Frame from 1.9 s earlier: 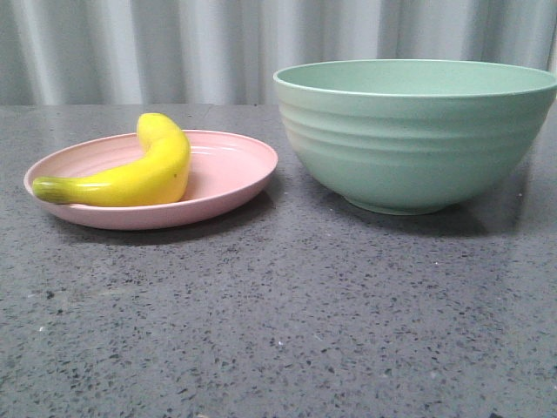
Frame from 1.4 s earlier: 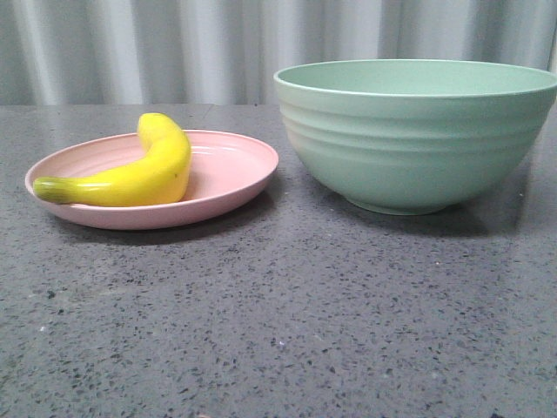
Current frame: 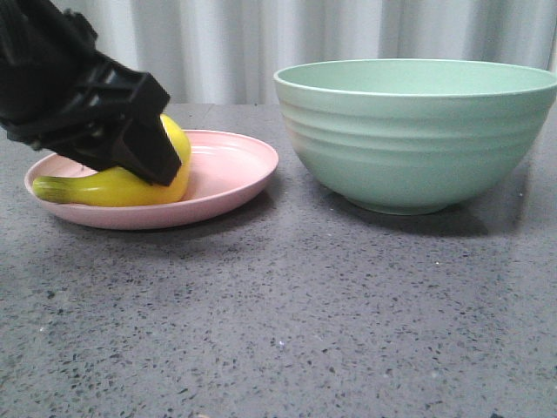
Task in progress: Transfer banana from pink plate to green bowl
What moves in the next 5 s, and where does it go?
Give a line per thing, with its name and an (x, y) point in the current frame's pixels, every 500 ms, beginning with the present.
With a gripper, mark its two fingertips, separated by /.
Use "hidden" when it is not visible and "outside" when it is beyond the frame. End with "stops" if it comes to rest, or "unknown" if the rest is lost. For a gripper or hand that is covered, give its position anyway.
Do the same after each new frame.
yellow banana: (136, 172) (135, 172) (133, 165) (132, 129) (225, 85) (373, 96) (423, 117) (433, 108) (442, 117) (423, 38) (425, 52)
left black gripper: (172, 178)/(117, 157) (182, 197)/(129, 172) (173, 190)/(136, 167) (179, 153)/(139, 130) (287, 118)/(235, 88) (456, 139)/(388, 99) (522, 161)/(446, 116) (531, 149)/(454, 106) (541, 148)/(463, 106) outside outside

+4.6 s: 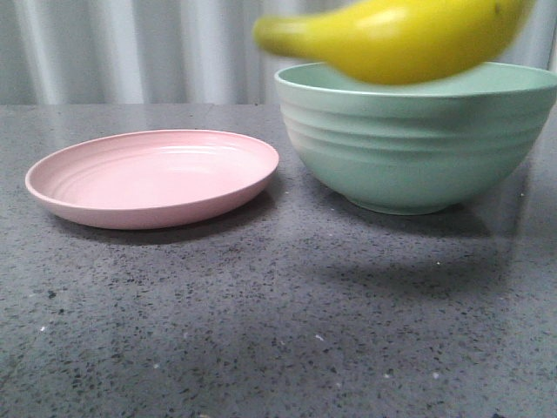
yellow banana: (419, 22) (427, 60) (434, 99) (437, 109) stops

